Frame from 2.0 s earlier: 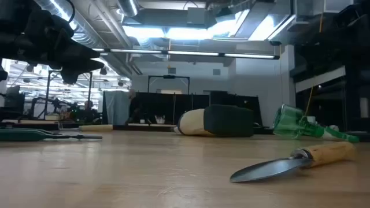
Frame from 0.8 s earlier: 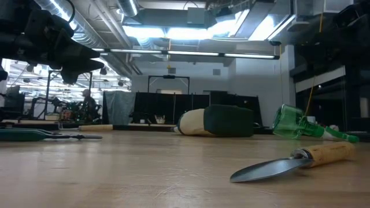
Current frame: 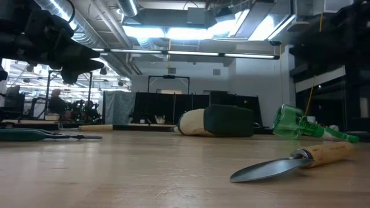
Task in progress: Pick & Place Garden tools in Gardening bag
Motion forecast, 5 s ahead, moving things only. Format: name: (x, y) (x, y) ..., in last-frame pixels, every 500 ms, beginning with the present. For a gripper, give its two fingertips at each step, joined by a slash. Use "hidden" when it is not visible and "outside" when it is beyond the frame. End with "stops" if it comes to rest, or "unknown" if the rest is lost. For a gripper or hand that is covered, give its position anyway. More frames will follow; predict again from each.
robot's right gripper: (298, 33)/(288, 44) (291, 36)/(282, 46) (255, 39)/(257, 48) (219, 27)/(224, 40) (214, 19)/(216, 29) (218, 33)/(221, 36) (224, 78)/(222, 75) (225, 98)/(219, 95) (232, 104)/(225, 102) (229, 104)/(228, 103) (227, 94)/(227, 94)

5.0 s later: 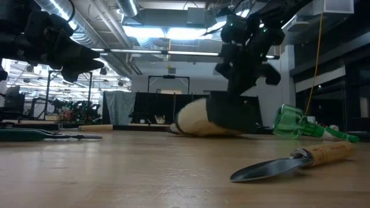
beige and green canvas gardening bag: (216, 116) (209, 80) (198, 55) (194, 35) (194, 26) (194, 25) (193, 24) (186, 35) (157, 70) (131, 92) (109, 93)
robot's left gripper: (103, 66)/(99, 57) (105, 44)/(105, 34) (95, 23)/(94, 9) (104, 31)/(104, 17) (142, 14)/outside outside outside outside (157, 23)/(157, 23) (141, 50)/(141, 50) (119, 65)/(119, 65)
robot's right gripper: (227, 94)/(227, 94) (224, 47)/(224, 47) (217, 26)/(217, 26) (216, 2)/(216, 2) outside outside outside (212, 8)/(212, 8) (214, 9)/(212, 17) (211, 18)/(210, 27) (211, 18)/(210, 28)

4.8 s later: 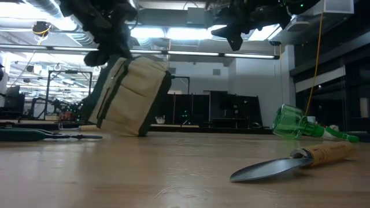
beige and green canvas gardening bag: (127, 96) (83, 89) (53, 94) (84, 103) (84, 103) (84, 103) (84, 103) (84, 103) (121, 105) (151, 107) (155, 107)
robot's left gripper: (130, 63)/(130, 63) (96, 51)/(96, 51) (89, 66)/(89, 66) (121, 77)/(123, 76) (131, 48)/(135, 42) (64, 21)/(65, 14) (45, 54)/(44, 51) (34, 72)/(32, 71) (69, 83)/(68, 83) (138, 76)/(139, 76) (146, 46)/(147, 45)
robot's right gripper: (211, 18)/(210, 28) (211, 19)/(210, 28) (210, 21)/(210, 30) (211, 24)/(211, 32) (212, 26)/(212, 35) (214, 32)/(214, 40) (213, 35)/(214, 43) (213, 35)/(214, 43) (213, 35)/(214, 43) (213, 35)/(214, 43) (215, 38)/(216, 46)

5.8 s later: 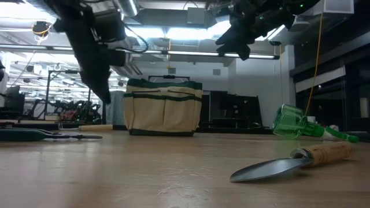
beige and green canvas gardening bag: (162, 108) (187, 109) stops
robot's left gripper: (109, 103)/(109, 102) (149, 93)/(151, 92) (146, 58)/(148, 55) (127, 29)/(128, 27) stops
robot's right gripper: (215, 39)/(216, 46) (216, 40)/(217, 48) (219, 43)/(220, 51) (218, 42)/(219, 50) (216, 32)/(216, 41) (215, 26)/(215, 38) (237, 10)/(237, 26) (333, 11)/(341, 26) (339, 61)/(344, 65) (314, 75)/(318, 75) (308, 79)/(316, 78)

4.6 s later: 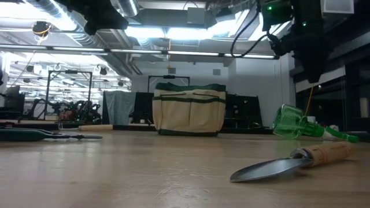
green translucent spray bottle: (308, 125) (308, 125) (308, 125) (302, 125) (270, 124) (256, 123) (256, 123) (255, 123) (255, 123) (260, 122) (260, 122)
robot's right gripper: (312, 76)/(316, 75) (312, 83)/(318, 82) (312, 106)/(316, 102) (302, 115)/(309, 111) (256, 104)/(264, 106) (241, 82)/(256, 93) (268, 96)/(289, 103) (270, 114)/(288, 119) (280, 129)/(299, 133) (284, 130)/(294, 132) (285, 130)/(291, 131)

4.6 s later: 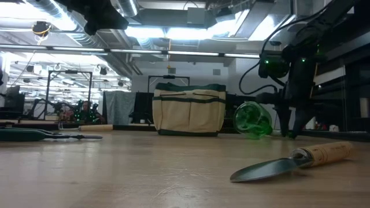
green translucent spray bottle: (260, 122) (261, 122) (259, 118) (253, 100) (242, 71) (221, 38) (213, 32) (205, 30) (202, 46) (198, 62) (200, 71)
robot's right gripper: (283, 130)/(292, 132) (286, 130)/(290, 130) (285, 129)/(288, 129) (270, 105)/(273, 105) (258, 72)/(260, 73) (229, 40)/(231, 40) (208, 18)/(209, 18) (202, 17)/(202, 15) (191, 41)/(190, 39) (189, 48)/(189, 46) (191, 54)/(191, 52)

